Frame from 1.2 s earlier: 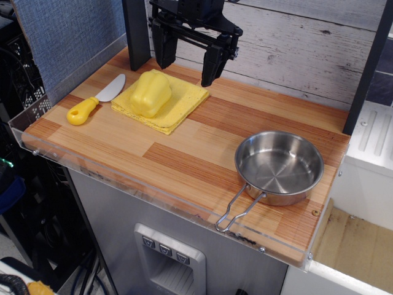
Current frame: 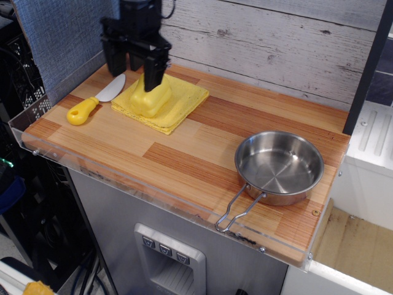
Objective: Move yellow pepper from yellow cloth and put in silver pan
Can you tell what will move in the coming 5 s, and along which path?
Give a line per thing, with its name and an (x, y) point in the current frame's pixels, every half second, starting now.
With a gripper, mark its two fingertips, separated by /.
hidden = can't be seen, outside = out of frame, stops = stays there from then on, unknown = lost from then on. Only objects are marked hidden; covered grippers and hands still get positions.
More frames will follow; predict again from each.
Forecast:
yellow bell pepper: (150, 93) (149, 93) (148, 93) (148, 86) (149, 74) (214, 68) (283, 100) (301, 133) (291, 146) (290, 160) (290, 160)
black robot gripper: (115, 76)/(149, 90) (116, 86)/(150, 99) (117, 96)/(151, 108) (120, 94)/(152, 106) (123, 85)/(154, 95) (185, 77)/(219, 91) (250, 108)/(284, 127) (267, 139)/(301, 161) (257, 146)/(291, 170) (256, 146)/(291, 173) (245, 116)/(284, 144)

